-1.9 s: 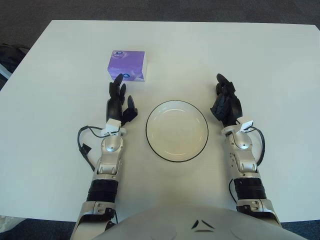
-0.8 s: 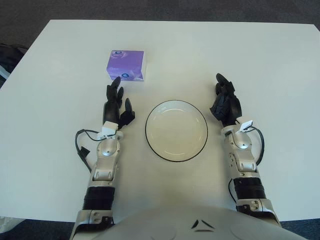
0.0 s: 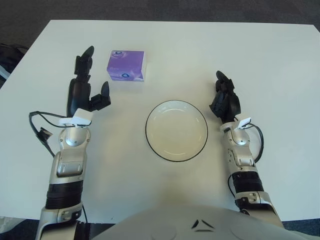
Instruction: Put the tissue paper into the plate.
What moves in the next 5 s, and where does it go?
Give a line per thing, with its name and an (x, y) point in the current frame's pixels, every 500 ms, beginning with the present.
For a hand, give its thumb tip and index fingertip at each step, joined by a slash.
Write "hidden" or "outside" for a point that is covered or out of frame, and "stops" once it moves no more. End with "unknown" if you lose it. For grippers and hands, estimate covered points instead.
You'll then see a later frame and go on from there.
hand on the left: (106, 83)/(93, 47) (114, 62)/(95, 14) (130, 66)/(123, 15) (125, 66)/(126, 25) (120, 67)/(129, 35) (119, 68)/(124, 42) (123, 71)/(126, 49) (124, 72)/(128, 49) (127, 73)/(132, 49) (130, 74)/(136, 49) (133, 77)/(140, 51)
hand on the right: (219, 91)/(218, 71) (218, 89)/(217, 69) (218, 87)/(217, 68) (218, 86)/(216, 66) stops

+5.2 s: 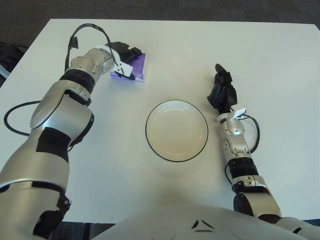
purple tissue pack: (128, 67) (128, 67) (127, 67) (126, 67) (126, 67) (127, 68) (127, 68) (127, 67) (137, 55) (149, 47) (164, 62)
hand on the left: (134, 79)/(141, 53) (134, 79)/(141, 55) (134, 80)/(140, 56) (133, 80)/(139, 56) (134, 80)/(138, 55) (134, 81)/(138, 55) (133, 81)/(138, 55) (134, 80)/(138, 53) (140, 70)/(145, 40) (149, 64)/(159, 31) (158, 79)/(177, 47)

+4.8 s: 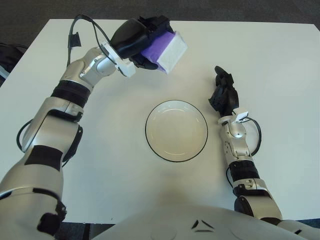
purple tissue pack: (160, 49) (170, 81) (171, 97) (171, 108) (172, 112) (173, 122) (177, 125) (179, 129) (177, 131) stops
hand on the left: (157, 67)/(173, 32) (159, 97)/(184, 68) (157, 112)/(187, 87) (155, 122)/(187, 100) (155, 126)/(188, 104) (156, 134)/(189, 113) (158, 136)/(191, 116) (158, 139)/(199, 108) (155, 139)/(198, 106) (155, 134)/(196, 100) (151, 117)/(181, 78)
hand on the right: (219, 86)/(217, 67) (220, 86)/(218, 67) (220, 86)/(218, 67) (220, 85)/(217, 66) (220, 84)/(217, 65) (220, 83)/(218, 65) (219, 83)/(218, 64) (217, 79)/(216, 61) (215, 77)/(214, 59) (216, 77)/(216, 59) (218, 77)/(219, 59)

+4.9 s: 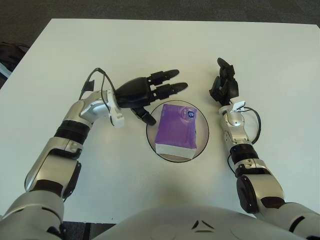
hand on the left: (154, 124)/(187, 85) (138, 89)/(156, 52) (121, 64)/(125, 33) (116, 72)/(113, 50) (120, 77)/(115, 55) (124, 81)/(118, 59) (125, 85)/(120, 63) (126, 89)/(122, 66) (125, 91)/(122, 69) stops
hand on the right: (218, 77)/(219, 58) (219, 79)/(219, 61) (220, 80)/(220, 63) (221, 83)/(220, 65) (220, 85)/(219, 67) (218, 86)/(218, 68) (218, 86)/(218, 68) (218, 86)/(218, 68) (217, 86)/(216, 70) stops

